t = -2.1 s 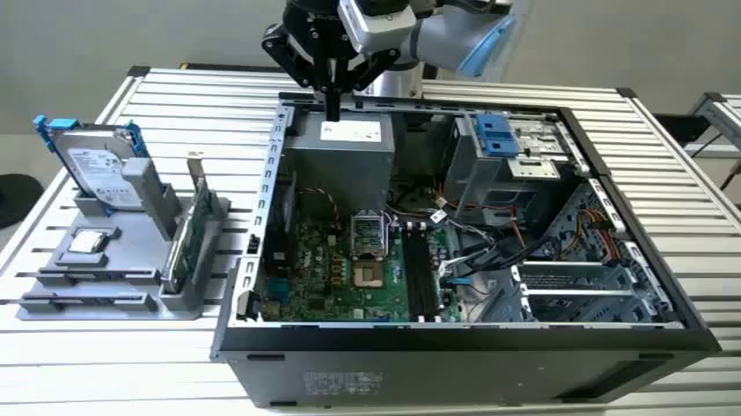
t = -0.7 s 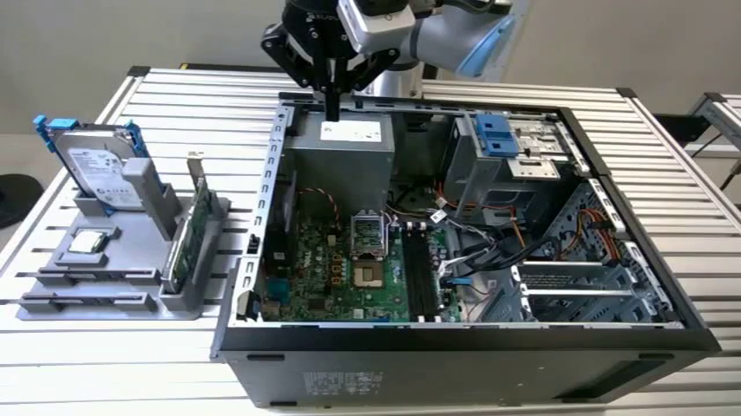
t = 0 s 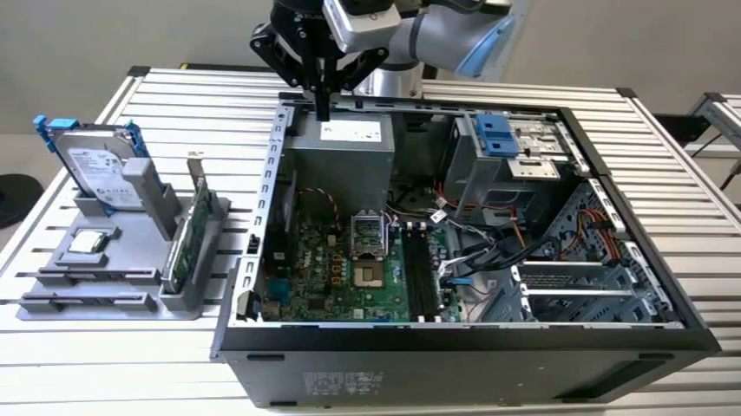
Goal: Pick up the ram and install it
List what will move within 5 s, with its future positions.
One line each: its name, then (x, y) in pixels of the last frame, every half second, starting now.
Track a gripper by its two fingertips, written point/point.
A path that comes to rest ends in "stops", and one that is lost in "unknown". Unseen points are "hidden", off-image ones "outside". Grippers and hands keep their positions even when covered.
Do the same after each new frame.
gripper: (326, 117)/(326, 117) (320, 117)/(320, 117) (313, 117)/(313, 117) (306, 117)/(306, 117) (302, 117)/(302, 117) (297, 116)/(297, 116) (289, 116)/(289, 116) (281, 116)/(281, 116) (272, 116)/(272, 116) (264, 116)/(264, 116) (257, 116)/(257, 116)

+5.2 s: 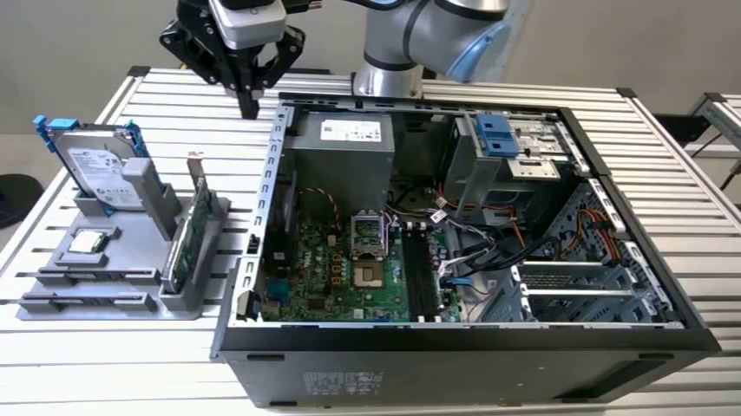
gripper: (254, 116)/(254, 116) (247, 116)/(247, 116) (240, 115)/(240, 115) (233, 115)/(233, 115) (226, 115)/(226, 115) (219, 115)/(219, 115) (212, 115)/(212, 115) (204, 115)/(204, 115) (197, 115)/(197, 115) (189, 115)/(189, 115) (180, 115)/(180, 115)

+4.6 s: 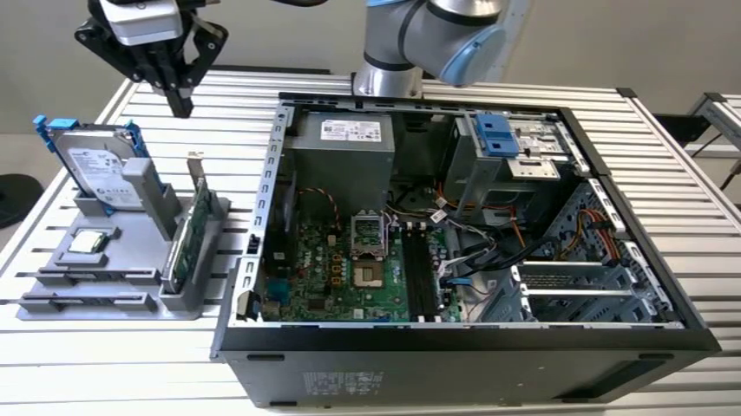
gripper: (187, 115)/(187, 115) (178, 114)/(178, 114) (169, 114)/(169, 114) (161, 114)/(161, 114) (152, 114)/(152, 114) (143, 114)/(143, 114) (134, 114)/(134, 114) (125, 114)/(125, 114) (115, 113)/(115, 113) (105, 113)/(105, 113) (94, 113)/(94, 113)

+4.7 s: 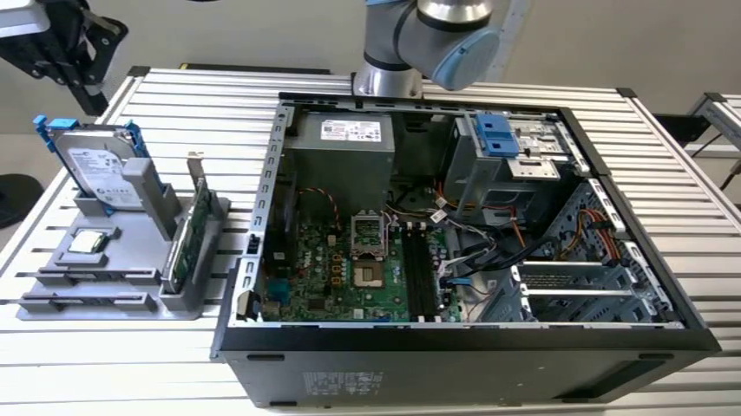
gripper: (100, 113)/(100, 113) (90, 113)/(90, 113) (80, 113)/(80, 113) (70, 113)/(70, 113) (62, 113)/(62, 113) stops

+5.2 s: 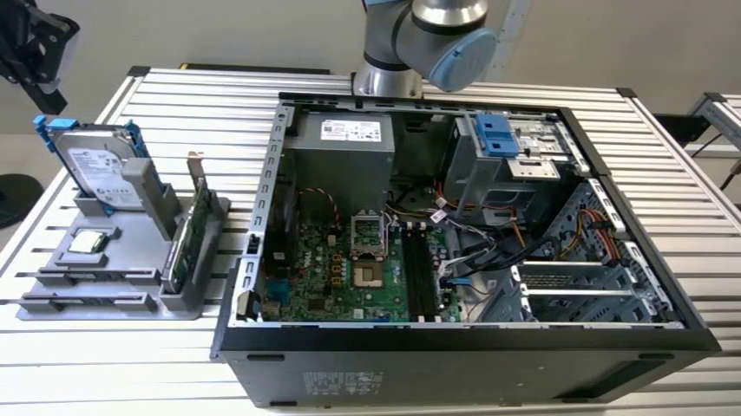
gripper: (58, 112)/(58, 112) (57, 114)/(57, 114) (54, 117)/(54, 117) (51, 121)/(51, 121) (48, 124)/(48, 124) (45, 129)/(45, 129) (41, 134)/(41, 134) (37, 139)/(37, 139) (32, 146)/(32, 146) (27, 152)/(27, 152) (21, 159)/(21, 159)

